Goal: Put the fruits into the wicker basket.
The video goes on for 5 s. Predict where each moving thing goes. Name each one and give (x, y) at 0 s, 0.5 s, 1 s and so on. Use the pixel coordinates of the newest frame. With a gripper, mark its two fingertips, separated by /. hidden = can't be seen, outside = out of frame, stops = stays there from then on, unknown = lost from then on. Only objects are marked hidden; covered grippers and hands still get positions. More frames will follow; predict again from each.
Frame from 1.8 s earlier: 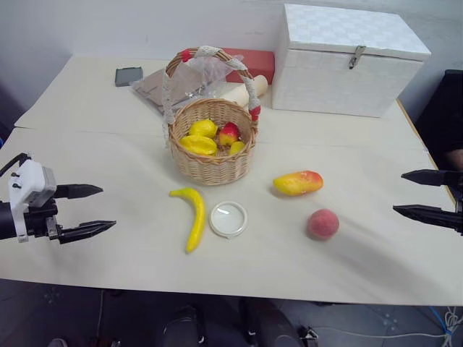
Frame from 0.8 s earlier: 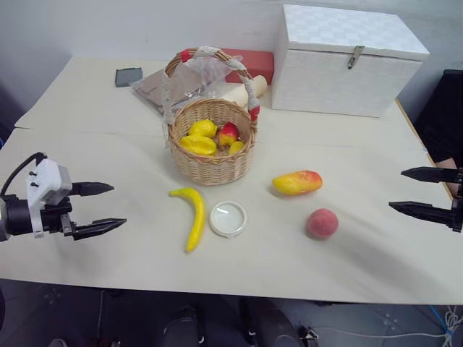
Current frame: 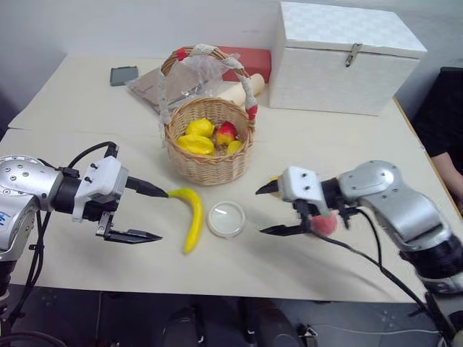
white round lid: (226, 219) (224, 218) (224, 214) (279, 177) (348, 183) (390, 207) (385, 211) (394, 218) (399, 222) stops
yellow banana: (192, 216) (191, 215) (191, 215) (194, 214) (195, 214) (195, 214) (197, 214) (203, 213) (206, 213) (203, 216) (215, 167)
pink peach: (322, 223) (318, 220) (316, 220) (320, 221) (322, 222) (322, 222) (325, 223) (331, 227) stops
yellow-red mango: (295, 182) (293, 181) (292, 181) (296, 181) (297, 181) (297, 181) (300, 183) (306, 186) stops
wicker basket: (210, 131) (208, 131) (207, 131) (211, 131) (213, 131) (213, 131) (216, 131) (225, 131) stops
left gripper: (169, 196)/(163, 238) (174, 194)/(167, 234) (182, 189)/(176, 228) (208, 185)/(202, 226) (223, 181)/(217, 223) (220, 178)/(217, 219) (194, 187)/(205, 215) (193, 202)/(213, 218) (204, 206)/(220, 217) (202, 212)/(213, 221) (215, 167)/(223, 173)
right gripper: (255, 193)/(259, 231) (226, 210)/(229, 239) (225, 227)/(226, 233) (276, 192)/(276, 199) (342, 195)/(339, 201) (385, 204)/(373, 218) (345, 183)/(338, 222) (312, 178)/(311, 224) (310, 181)/(306, 226) (314, 174)/(308, 220) (314, 166)/(308, 212)

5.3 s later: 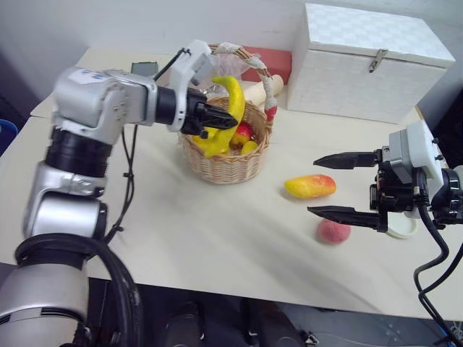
white round lid: (399, 222) (397, 220) (396, 220) (389, 215) hidden hidden hidden hidden (379, 208) stops
yellow banana: (229, 117) (229, 136) (229, 136) (227, 137) (223, 137) (219, 137) (220, 137) (228, 137) (214, 137) stops
pink peach: (334, 229) (333, 228) (332, 228) (328, 226) (308, 199) (286, 167) (238, 128) (198, 137) (184, 138) stops
yellow-red mango: (310, 187) (308, 186) (308, 186) (305, 184) (301, 183) (298, 182) (298, 183) (305, 186) (294, 181) (255, 149) (205, 110)
wicker basket: (228, 130) (225, 129) (224, 130) (222, 130) (218, 130) (213, 130) (213, 129) (221, 129) (207, 129) stops
left gripper: (230, 116)/(238, 123) (233, 121)/(242, 127) (218, 122)/(223, 150) (220, 163)/(206, 210) (209, 151)/(202, 195) (196, 137)/(197, 177) (179, 130)/(187, 167) (181, 127)/(190, 166) (198, 125)/(205, 167) (173, 116)/(184, 155) (143, 106)/(158, 140)
right gripper: (313, 163)/(307, 208) (310, 158)/(302, 202) (336, 174)/(322, 210) (360, 207)/(336, 228) (327, 187)/(306, 205) (296, 163)/(277, 179) (250, 124)/(233, 140) (247, 101)/(231, 127) (302, 167)/(302, 197) (257, 136)/(250, 164) (208, 100)/(194, 127)

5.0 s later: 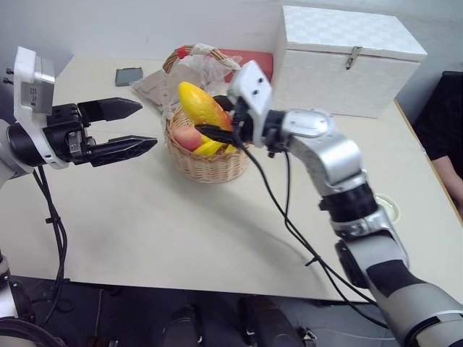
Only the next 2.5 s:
yellow banana: (216, 139) (222, 136) (219, 136) (210, 128) (307, 147) (336, 158)
pink peach: (187, 138) (183, 136) (179, 137) (176, 110) (275, 123) (307, 133)
yellow-red mango: (205, 110) (212, 129) (206, 129) (203, 119) (308, 132) (338, 140)
wicker basket: (209, 129) (205, 126) (203, 128) (200, 112) (303, 130) (334, 139)
left gripper: (143, 106)/(158, 140) (146, 105)/(161, 138) (157, 101)/(171, 136) (155, 98)/(169, 132) (190, 105)/(202, 138) (201, 113)/(210, 143)
right gripper: (208, 100)/(194, 127) (215, 96)/(195, 122) (255, 104)/(229, 114) (239, 103)/(229, 106) (347, 120)/(335, 124) (434, 144)/(405, 158)

